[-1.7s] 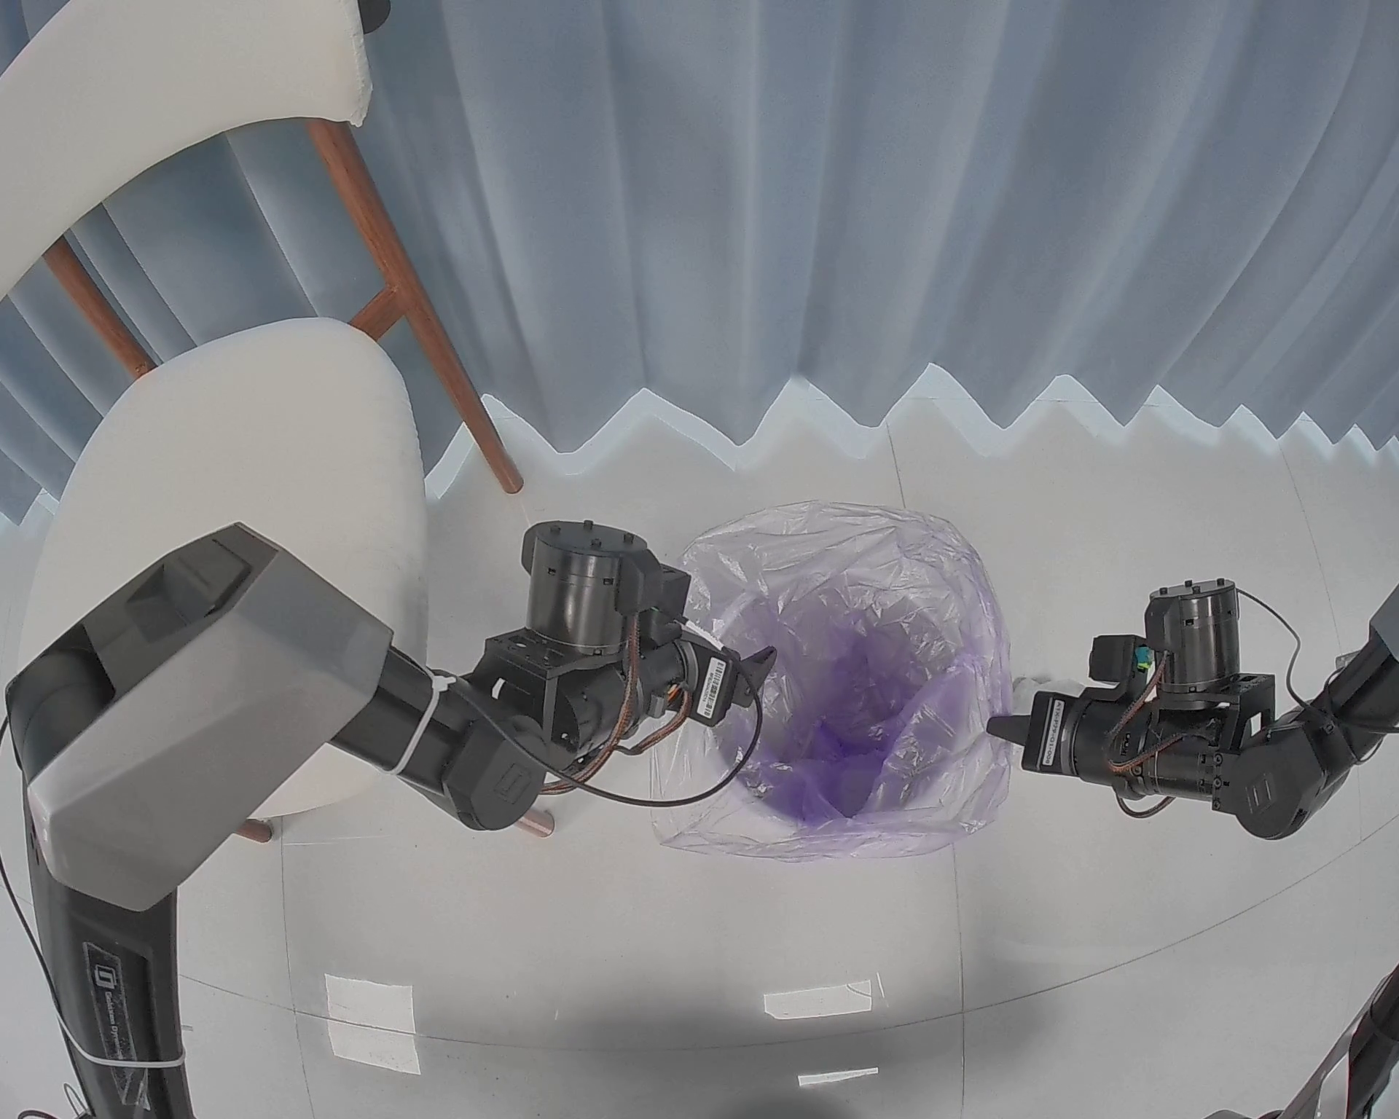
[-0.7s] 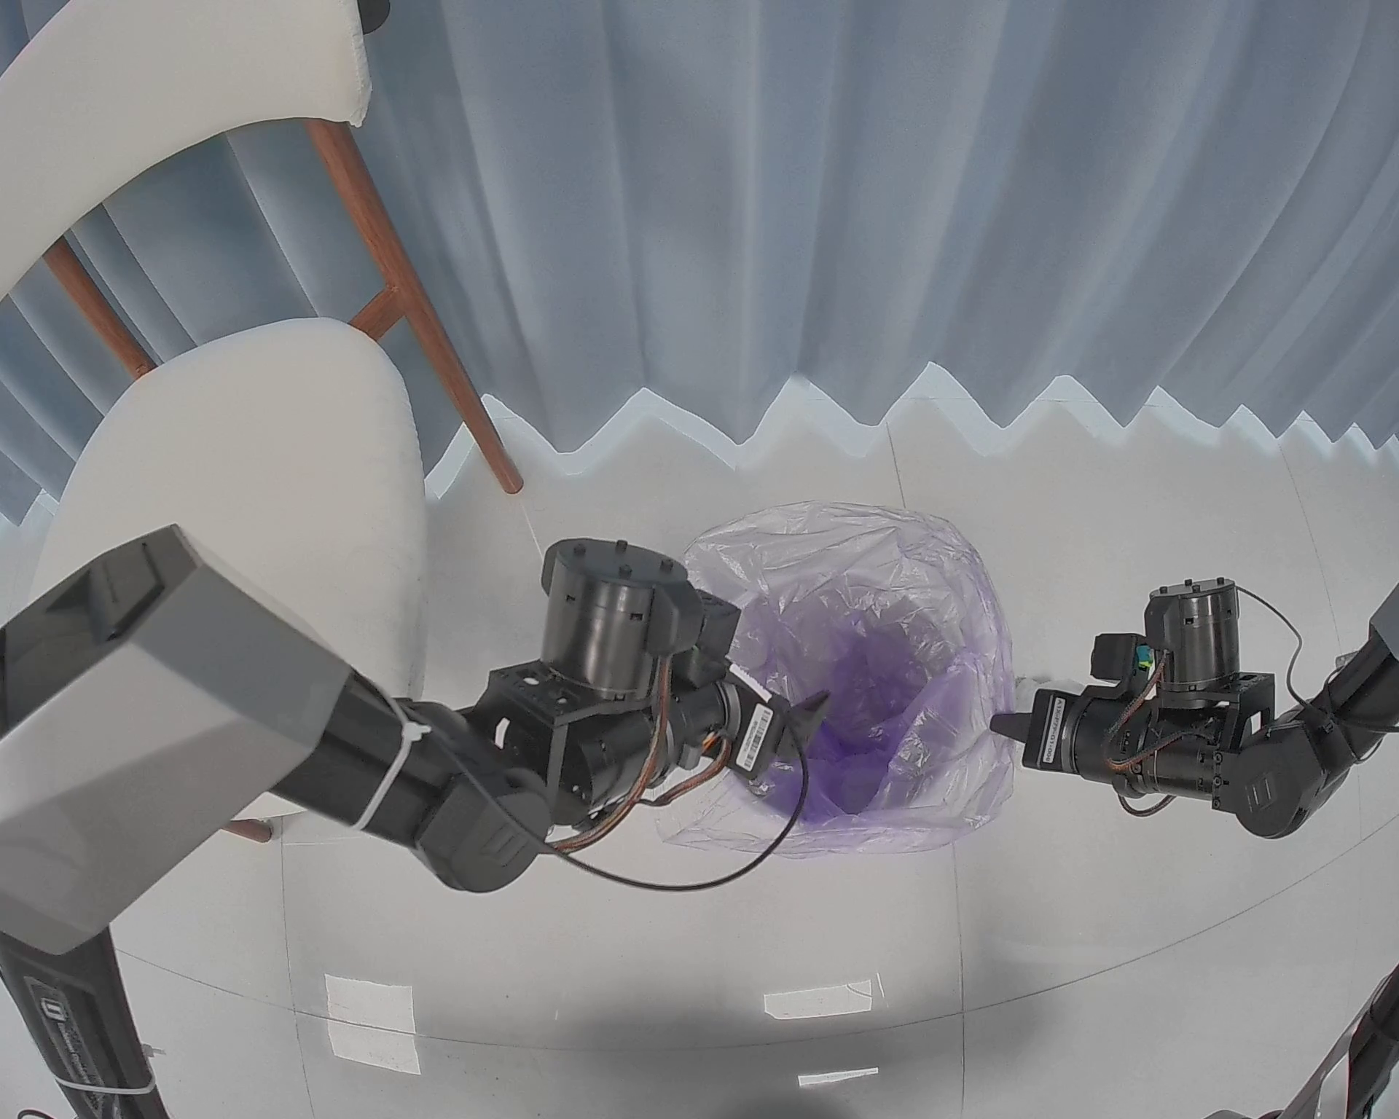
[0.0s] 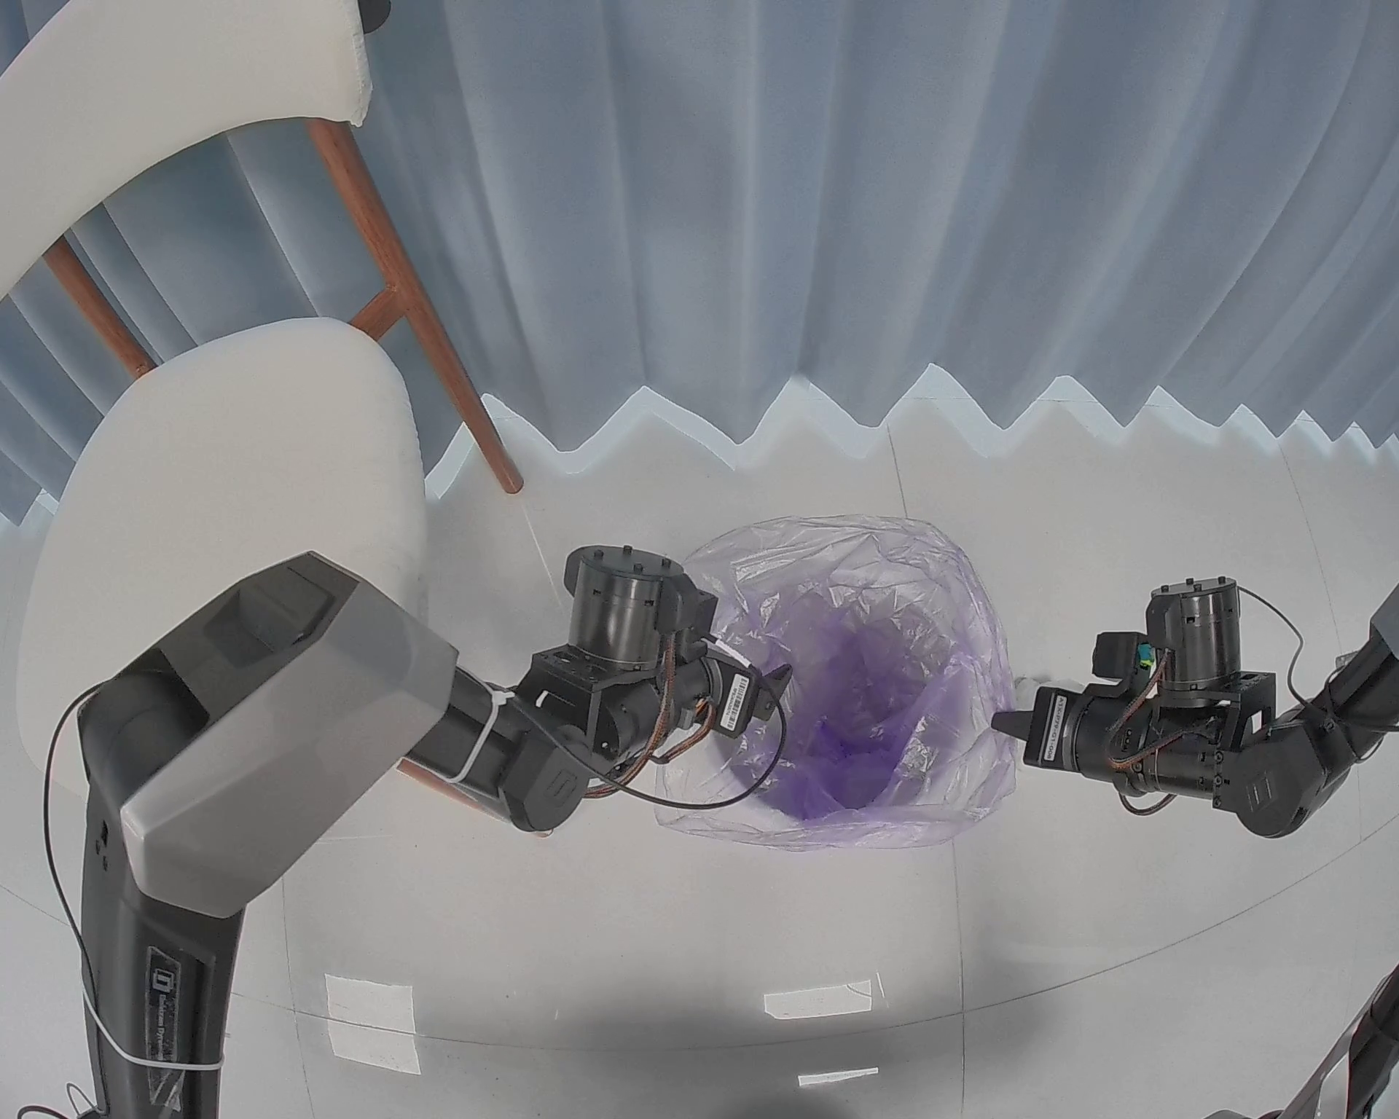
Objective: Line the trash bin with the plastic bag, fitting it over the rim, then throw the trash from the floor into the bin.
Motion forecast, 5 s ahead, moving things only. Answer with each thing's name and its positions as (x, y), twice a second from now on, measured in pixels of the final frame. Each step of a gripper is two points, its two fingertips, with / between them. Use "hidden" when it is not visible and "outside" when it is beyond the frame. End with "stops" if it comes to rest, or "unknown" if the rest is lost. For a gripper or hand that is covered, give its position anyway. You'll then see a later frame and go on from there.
purple plastic bag: (837, 684) (839, 684) (840, 684) (844, 680) (855, 660) (862, 652) (856, 687) (856, 733) (866, 795) (880, 832) (897, 853)
round trash bin: (826, 712) (824, 713) (822, 714) (820, 715) (820, 715) (822, 720) (831, 744) (843, 774) (856, 814) (879, 841) (910, 858)
robot's left gripper: (681, 627)/(782, 669) (682, 632)/(778, 670) (720, 654)/(733, 659) (707, 629)/(720, 634) (715, 588)/(732, 594) (699, 572)/(716, 577) (688, 566)/(705, 570) (713, 647)/(730, 657) (728, 662)/(745, 673) (740, 663)/(757, 675) (789, 669)/(807, 684)
robot's right gripper: (999, 725)/(1003, 726) (998, 725)/(1003, 726) (1006, 736)/(1011, 737) (1034, 744)/(1038, 745) (1042, 730)/(1046, 732) (1018, 747)/(1022, 747) (1044, 705)/(1104, 730) (1122, 627)/(1133, 638) (1091, 672)/(1092, 667) (1052, 691)/(1052, 691) (1083, 673)/(1084, 673)

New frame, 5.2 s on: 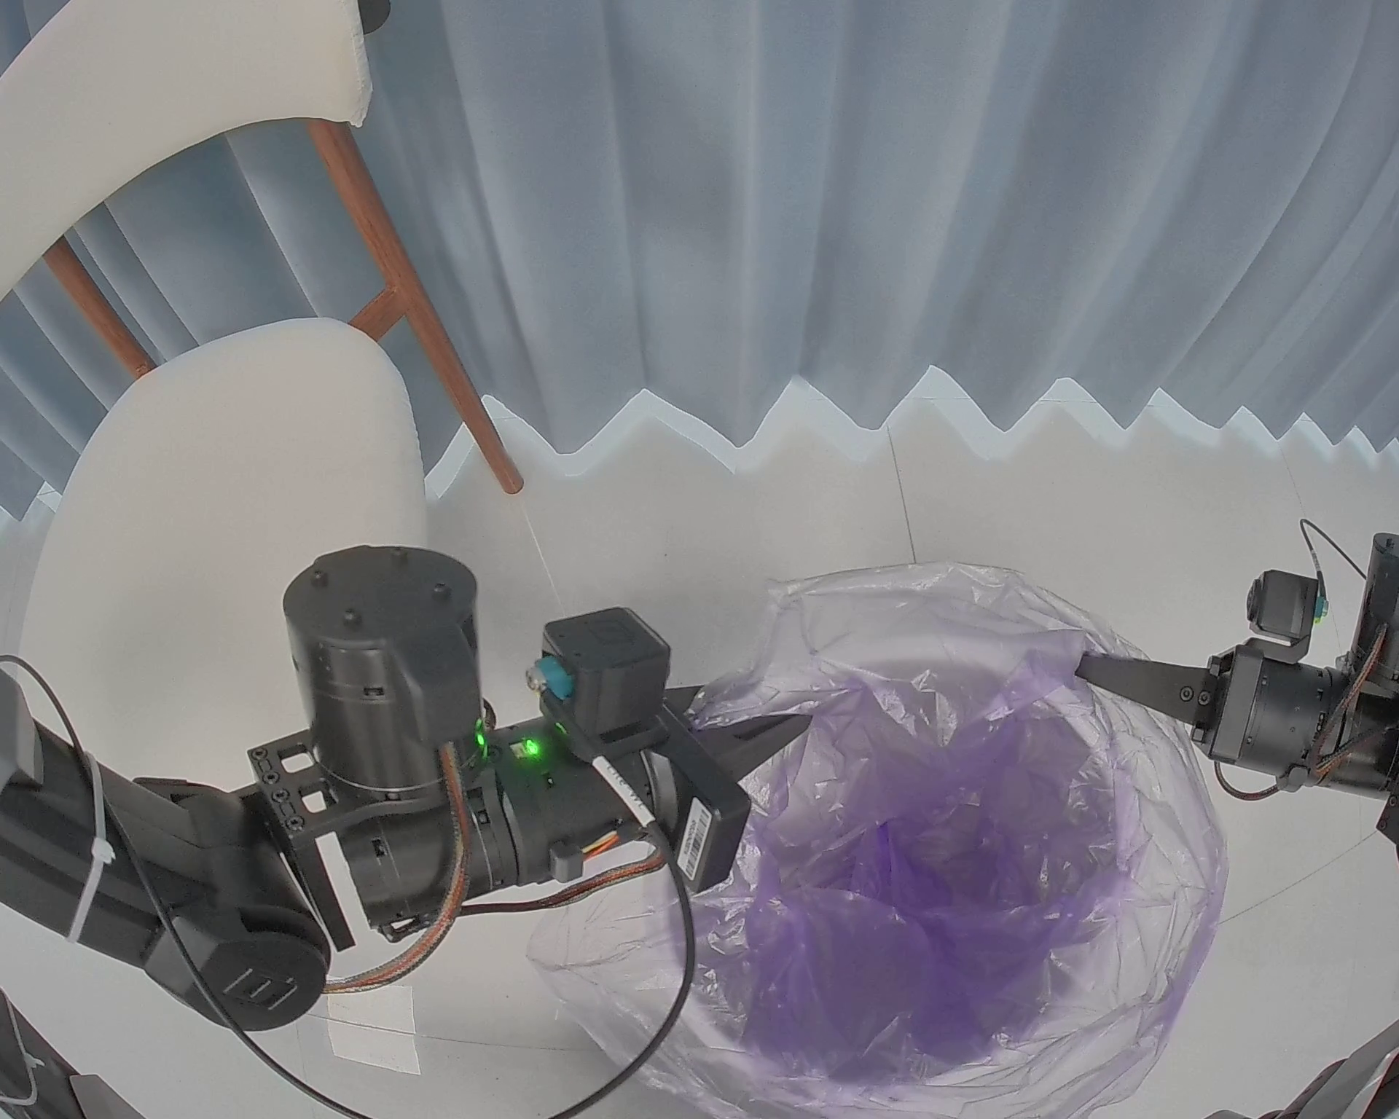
purple plastic bag: (901, 863) (870, 848) (863, 813) (837, 772) (854, 735) (857, 721) (864, 682) (874, 631) (861, 610) (859, 604) (862, 596)
round trash bin: (909, 872) (874, 835) (874, 789) (835, 758) (837, 724) (841, 710) (870, 668) (891, 607) (882, 582) (877, 578) (875, 571)
robot's left gripper: (788, 691)/(805, 706) (745, 626)/(763, 639) (739, 582)/(757, 593) (690, 581)/(709, 590) (687, 553)/(706, 560) (690, 544)/(710, 551) (698, 514)/(718, 519) (713, 479)/(733, 481) (703, 475)/(723, 476) (689, 468)/(709, 470) (720, 477)/(740, 480)
robot's right gripper: (1085, 674)/(1086, 674) (1081, 747)/(1082, 747) (1072, 731)/(1075, 731) (1159, 673)/(1152, 723) (1161, 773)/(1156, 807) (1120, 719)/(1122, 752) (1074, 786)/(1075, 788) (1050, 730)/(1051, 732) (1051, 730)/(1075, 766) (1093, 774)/(1081, 840) (1019, 652)/(999, 818)

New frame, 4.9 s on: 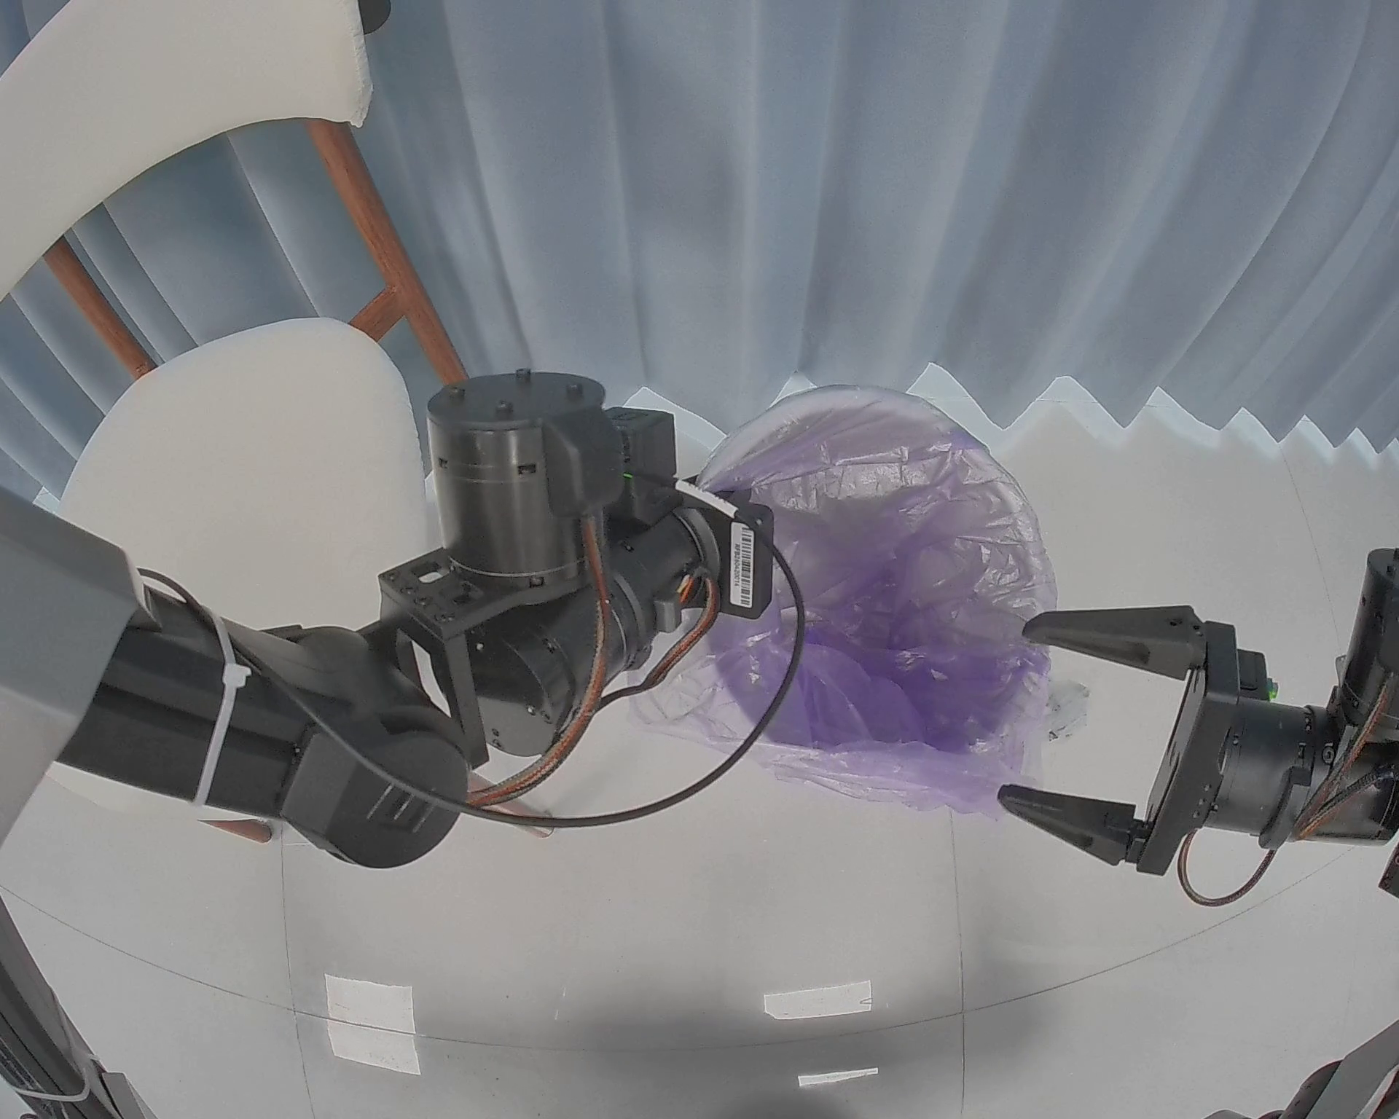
purple plastic bag: (861, 601) (868, 576) (875, 588) (887, 597) (888, 576) (871, 555) (854, 574) (838, 593) (824, 610) (815, 632) (805, 636)
round trash bin: (874, 577) (878, 545) (881, 542) (889, 532) (896, 504) (890, 491) (876, 509) (863, 527) (850, 544) (841, 572) (821, 578)
robot's left gripper: (721, 480)/(741, 483) (722, 449)/(742, 452) (730, 443)/(750, 445) (719, 432)/(739, 433) (722, 400)/(744, 399) (705, 383)/(727, 381) (690, 404)/(712, 402) (658, 432)/(680, 431) (652, 443)/(674, 441) (657, 468)/(679, 467) (619, 492)/(639, 491)
robot's right gripper: (1031, 644)/(1009, 803) (968, 658)/(953, 844) (898, 704)/(899, 715) (858, 998)/(861, 1000) (765, 937)/(770, 939) (761, 816)/(765, 820) (722, 791)/(782, 845) (896, 909)/(944, 931) (984, 774)/(1007, 821) (1021, 629)/(1040, 694) (1083, 617)/(1085, 681)

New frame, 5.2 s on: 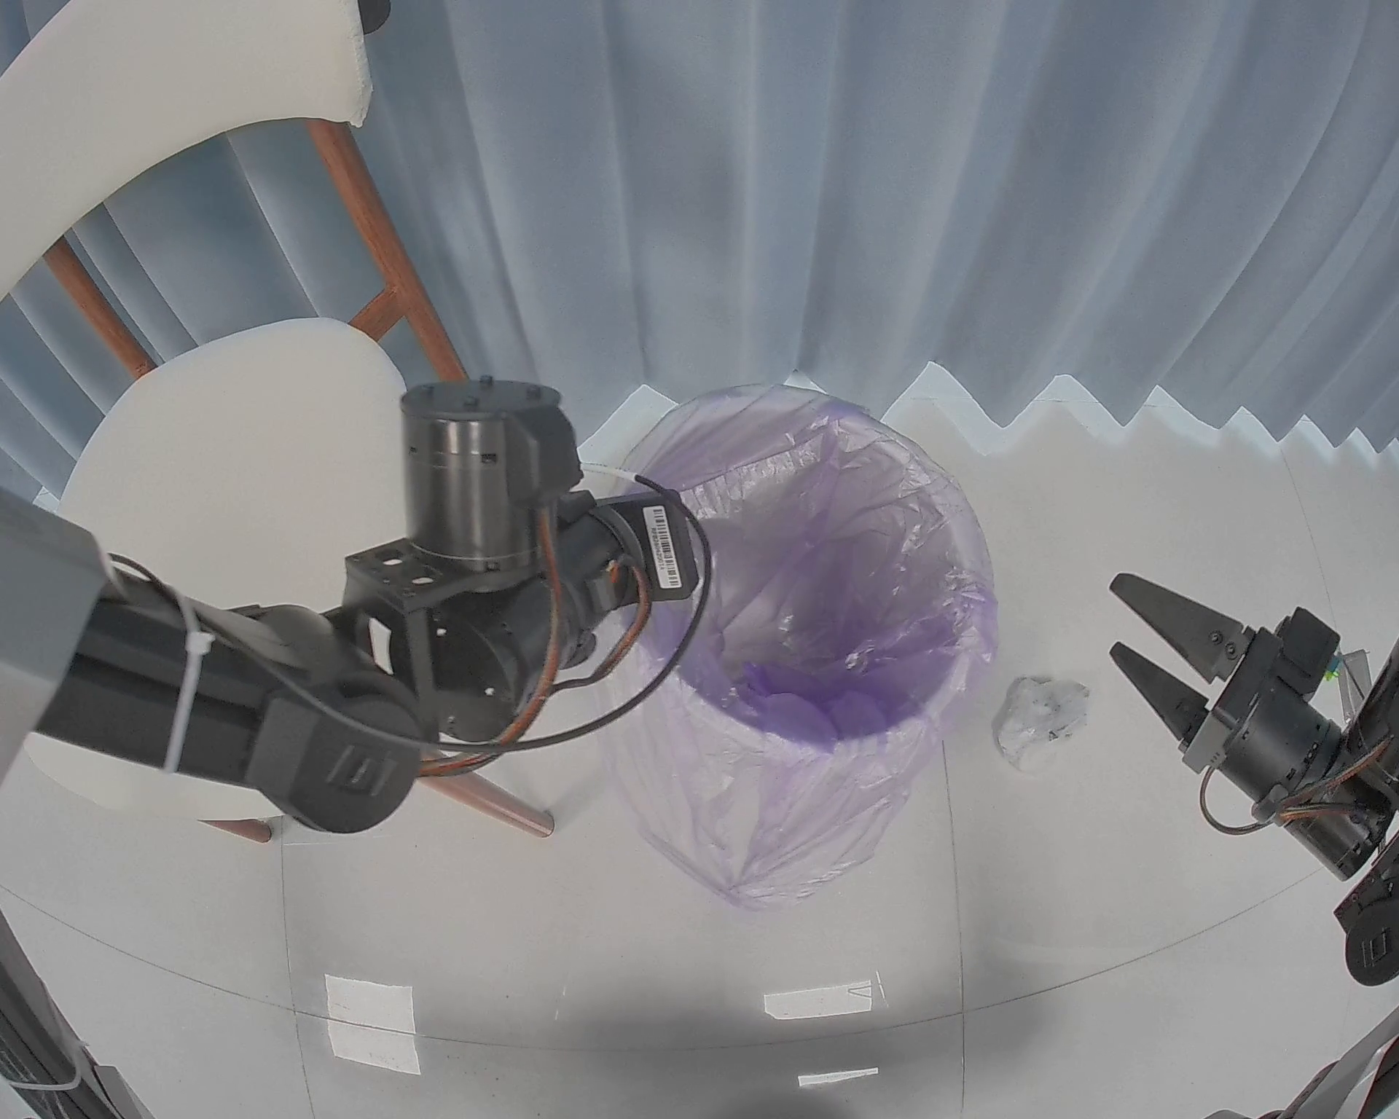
purple plastic bag: (802, 634) (887, 644) (859, 647) (830, 672) (825, 666) (819, 662) (813, 659) (807, 654) stops
round trash bin: (813, 575) (888, 587) (860, 604) (835, 644) (832, 640) (828, 639) stops
robot's left gripper: (638, 506)/(656, 504) (737, 558)/(752, 553) (725, 578)/(739, 574) (668, 613)/(764, 582) (637, 619)/(746, 593) (561, 596)/(667, 574) (584, 602)/(688, 580) (588, 587)/(695, 565) (604, 584)/(715, 562) stops
robot's right gripper: (1121, 590)/(1118, 658) (1170, 546)/(1162, 618) (1171, 547)/(1163, 619) (1171, 549)/(1163, 620) (1166, 581)/(1159, 650) (1159, 619)/(1155, 685) (1078, 633)/(1109, 674) (851, 713)/(918, 653) (758, 731)/(828, 662) (700, 687)/(767, 627) (717, 649)/(721, 645)

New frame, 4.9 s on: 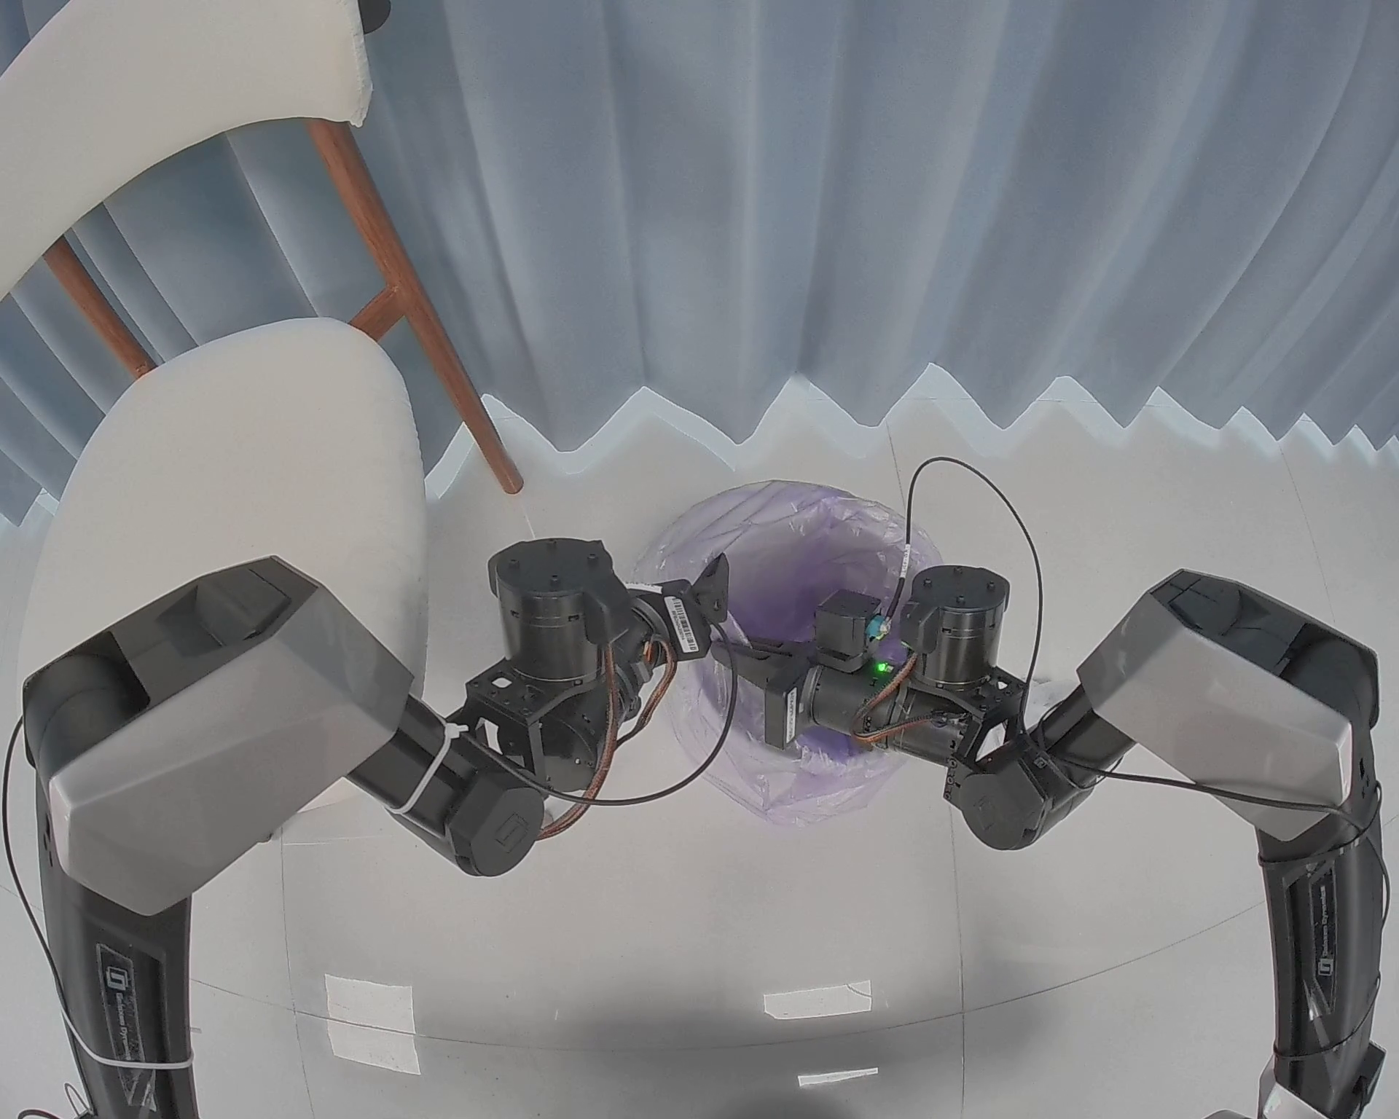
crumpled white paper: (1041, 721) (1041, 721) (1041, 721) (1041, 721) (1041, 721) (1041, 721) (1041, 721) (1041, 721) (1041, 721) (1039, 724) (1059, 686)
robot's left gripper: (605, 582)/(716, 560) (606, 543)/(722, 518) (571, 551)/(687, 524) (544, 521)/(662, 489) (308, 542)/(421, 496) (52, 716)/(127, 686) (40, 916)/(117, 915) (18, 928)/(100, 937) (42, 930)/(134, 967) (68, 941)/(168, 996) (68, 941)/(168, 995)
robot's right gripper: (719, 651)/(723, 647) (707, 645)/(711, 642) (644, 669)/(703, 629) (762, 582)/(840, 557) (1094, 586)/(1156, 602) (1182, 743)/(1242, 724) (1147, 767)/(1214, 754) (1077, 752)/(1140, 750) (1048, 711)/(1107, 722) (1034, 712)/(1088, 723) (1072, 707)/(1078, 708)

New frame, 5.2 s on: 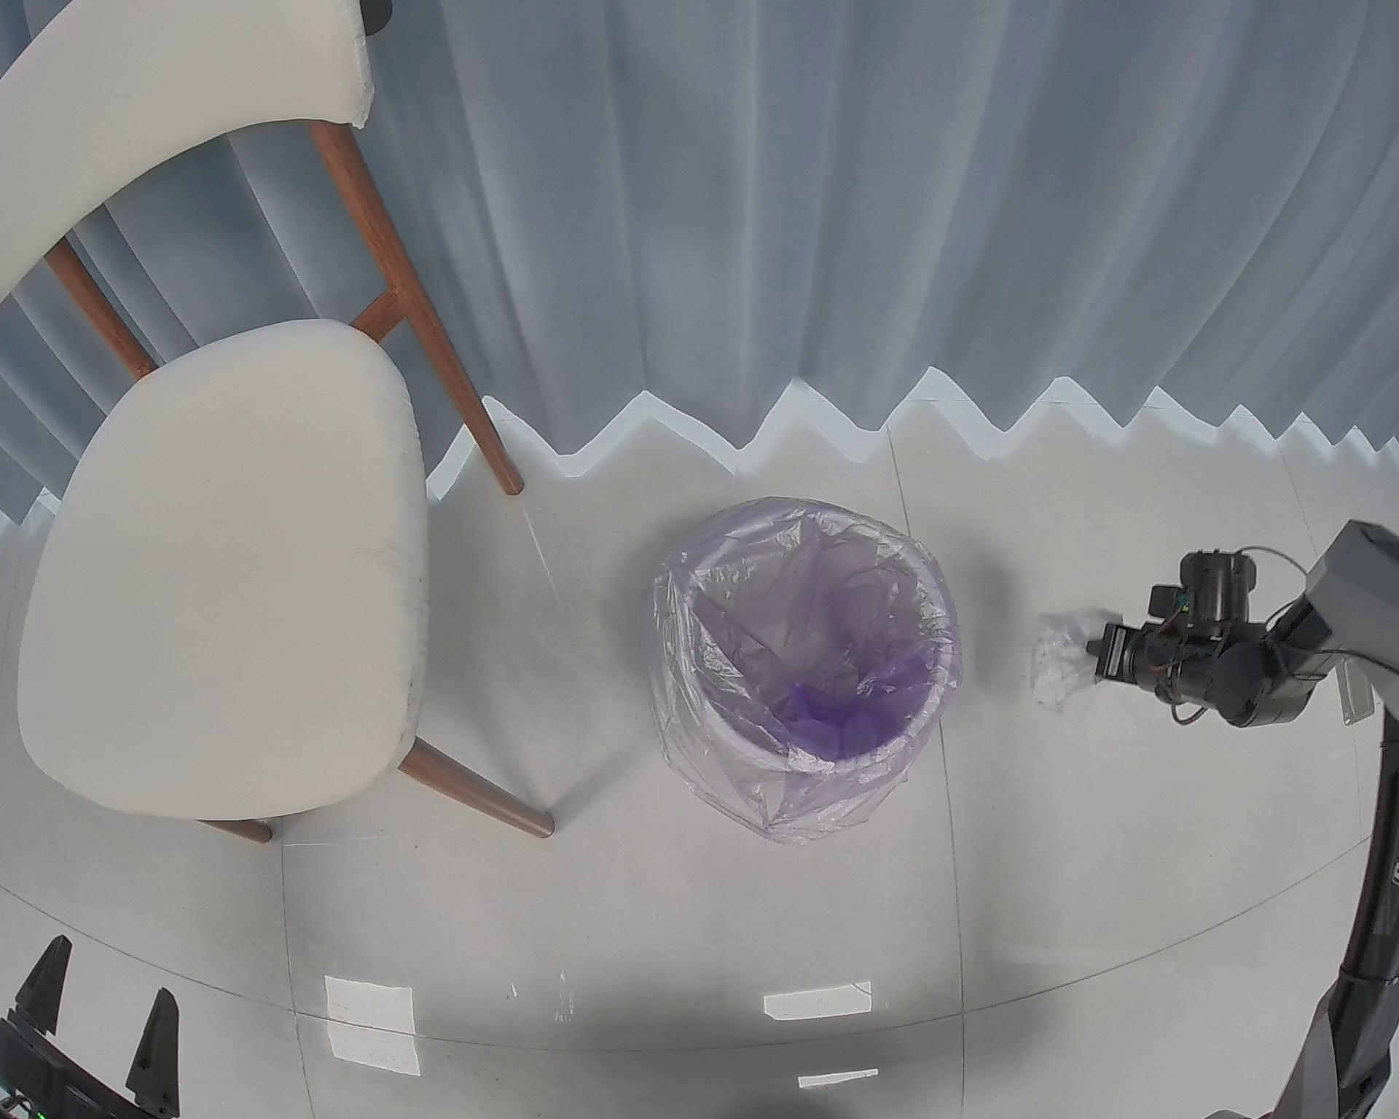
crumpled white paper: (1073, 660) (997, 624) (922, 600) (857, 625) (826, 658) (827, 671) stops
robot's right gripper: (1093, 650)/(1099, 651) (1033, 544)/(1040, 541) (937, 580)/(945, 575) (876, 616)/(884, 612) (845, 629)/(881, 615) (860, 589)/(949, 559) (1107, 561)/(1191, 532) (1291, 771)/(1363, 722) (1307, 936)/(1383, 889) (1319, 934)/(1394, 887) (1320, 934)/(1394, 887)

